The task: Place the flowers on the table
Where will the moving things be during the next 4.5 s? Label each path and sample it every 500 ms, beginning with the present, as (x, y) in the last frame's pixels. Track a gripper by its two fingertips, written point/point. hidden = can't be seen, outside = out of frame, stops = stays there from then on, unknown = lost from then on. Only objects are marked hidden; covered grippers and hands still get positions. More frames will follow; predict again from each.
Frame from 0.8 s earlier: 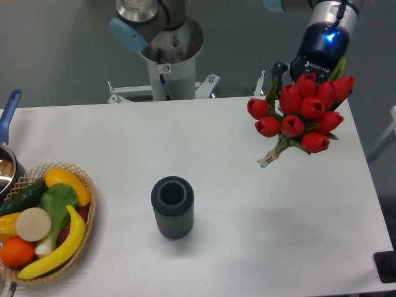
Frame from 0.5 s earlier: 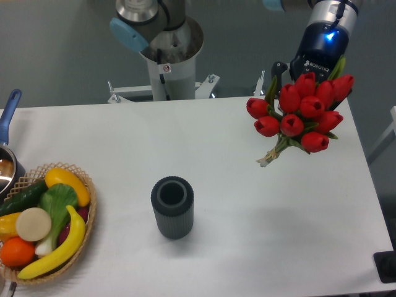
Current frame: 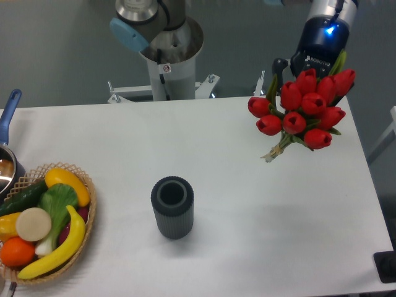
red tulip bouquet: (303, 111) (308, 113) (304, 126) (300, 148) (291, 165) (282, 182) (273, 198) stops
gripper: (307, 129)/(284, 121) (318, 122)/(295, 119) (316, 127)/(296, 126) (317, 141)/(299, 140) (312, 162)/(295, 159) (295, 180)/(280, 175) (286, 188)/(271, 183) (291, 190)/(260, 177) (305, 168)/(270, 157) (322, 115)/(292, 97)

